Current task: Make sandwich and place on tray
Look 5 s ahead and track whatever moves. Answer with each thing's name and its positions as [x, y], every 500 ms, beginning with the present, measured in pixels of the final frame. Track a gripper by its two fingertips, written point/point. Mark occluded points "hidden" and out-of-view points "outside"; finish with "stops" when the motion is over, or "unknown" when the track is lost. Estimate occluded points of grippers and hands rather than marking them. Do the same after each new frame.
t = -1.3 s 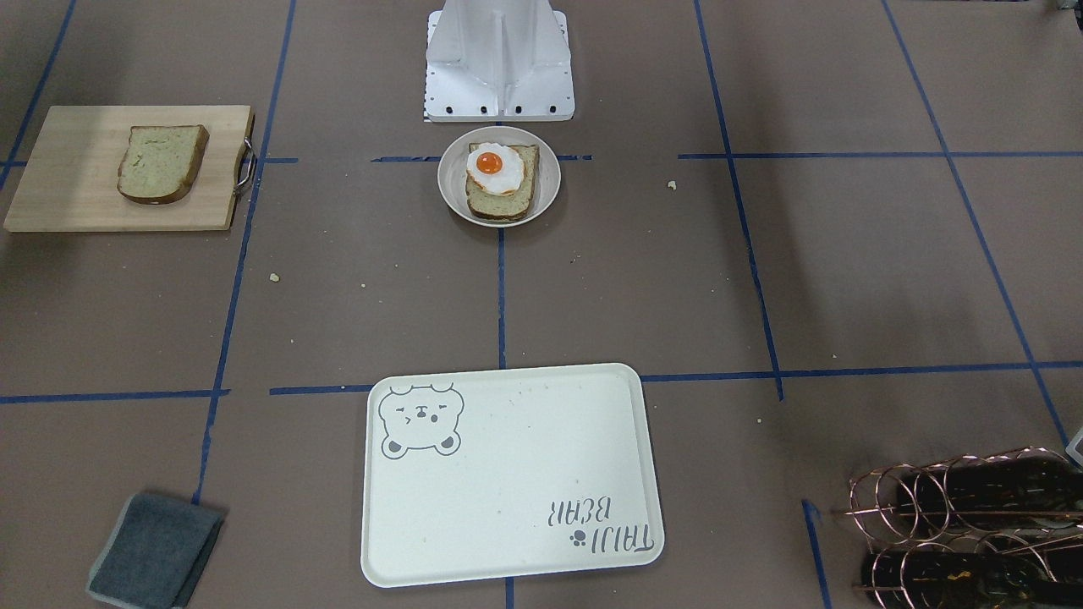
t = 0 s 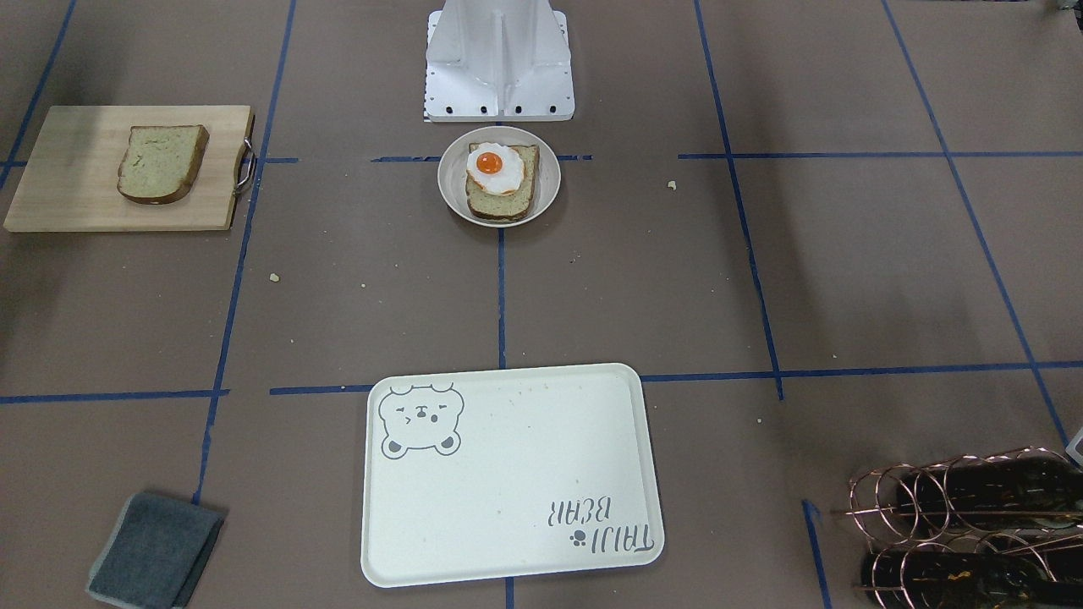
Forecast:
plain bread slice: [162, 162] [162, 162] [162, 162] [163, 161] [170, 154] [176, 147] [209, 141] [305, 136] [396, 135] [472, 147] [504, 157]
robot's right gripper: outside [46, 153]/outside [99, 158]/[52, 169] [146, 169]/[105, 175] [149, 171]/[124, 175] [133, 169]/[130, 169] [155, 134]/[152, 135] [241, 130]/[239, 131] [371, 135]/[369, 137] [455, 143]/[452, 145] [474, 157]/[472, 158]

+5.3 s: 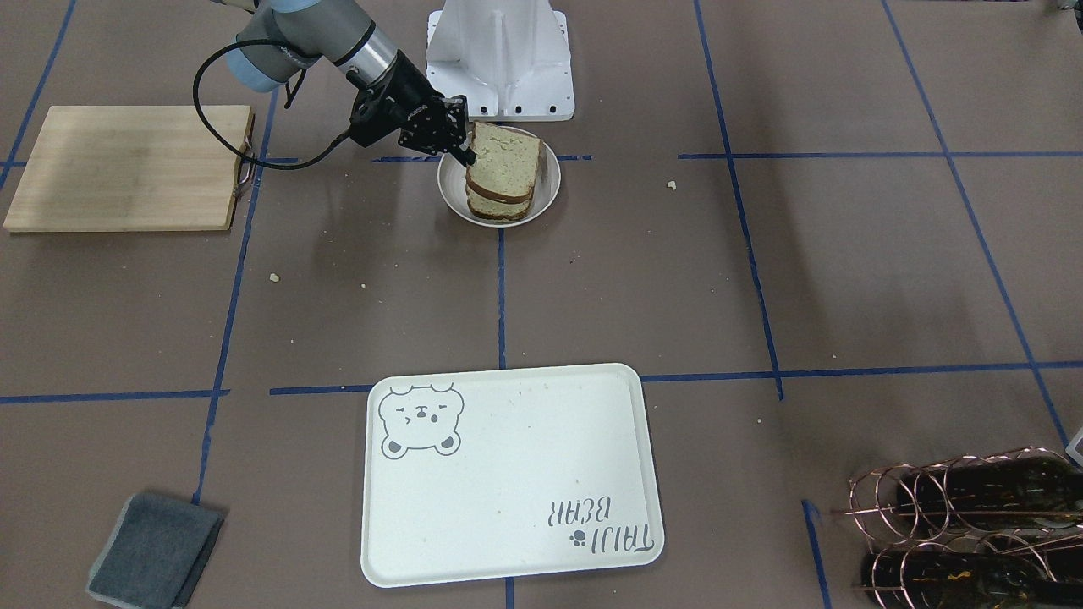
robot's left gripper: outside outside outside outside [1061, 207]/[992, 165] [882, 198]/[827, 161] [727, 174]/[683, 152] [609, 185]/[577, 177] [579, 192]/[551, 186] [567, 183]/[546, 178] [557, 180]/[553, 180]
robot's right gripper: [472, 161]/[469, 163] [471, 162]/[439, 174] [390, 205]/[335, 209] [186, 246]/[116, 252] outside outside outside stops

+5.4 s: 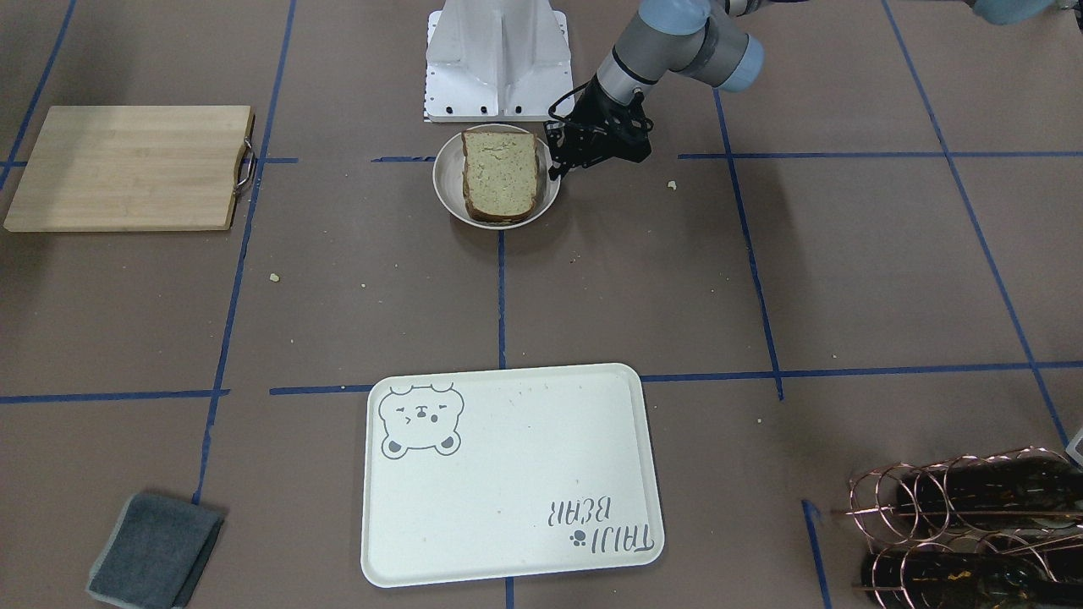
plain bread slice: [499, 174] [505, 233] [502, 344] [499, 448] [511, 461] [518, 469] stops
round white plate: [496, 176] [500, 237] [499, 343] [499, 443] [507, 451] stops
bread slice with egg topping: [501, 181] [505, 240] [503, 348] [501, 448] [510, 456] stops
robot's left gripper: [555, 179]/[553, 179] [568, 230]/[567, 229] [569, 344]/[566, 344] [576, 436]/[574, 436] [589, 449]/[581, 448] [668, 436]/[605, 421] [789, 341]/[720, 317] [1011, 278]/[938, 249] outside/[1048, 201] outside outside

